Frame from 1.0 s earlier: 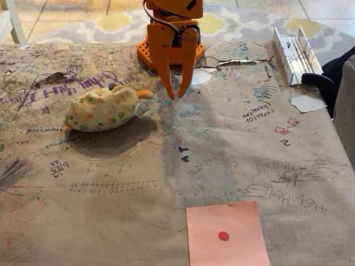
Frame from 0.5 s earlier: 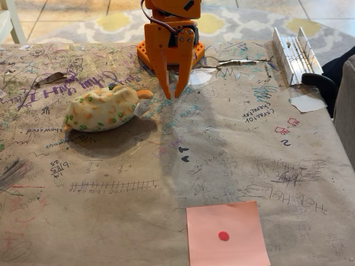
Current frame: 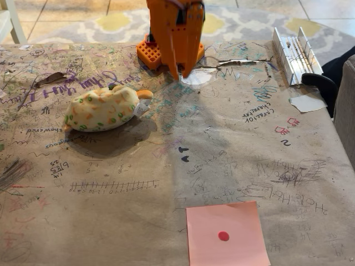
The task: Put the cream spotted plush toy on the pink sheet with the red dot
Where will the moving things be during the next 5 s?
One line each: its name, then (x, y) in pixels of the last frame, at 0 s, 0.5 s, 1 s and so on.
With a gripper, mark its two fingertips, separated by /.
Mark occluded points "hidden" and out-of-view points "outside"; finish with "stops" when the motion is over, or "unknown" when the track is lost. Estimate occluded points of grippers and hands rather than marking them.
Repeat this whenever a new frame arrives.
cream spotted plush toy: (104, 109) (104, 109) (97, 109) (79, 109) (76, 109) (79, 110) (78, 113) (75, 116) stops
orange robot gripper: (177, 80)/(185, 78) outside (55, 92)/(97, 90) (45, 102)/(61, 104) (46, 94)/(60, 98) (60, 97)/(118, 102) (62, 98)/(108, 107) (59, 100)/(86, 113) (52, 111)/(98, 121) (45, 121)/(110, 130) (57, 114)/(104, 137)

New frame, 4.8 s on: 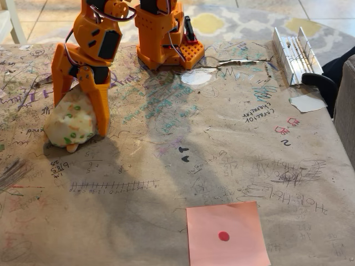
cream spotted plush toy: (75, 116) (77, 116) (77, 116) (73, 114) (70, 114) hidden hidden hidden hidden hidden (264, 222)
orange robot gripper: (57, 114)/(103, 137) (58, 114)/(104, 138) (58, 115)/(104, 139) (56, 113)/(83, 133) (55, 112)/(75, 130) outside outside outside outside outside (193, 121)/(233, 129)

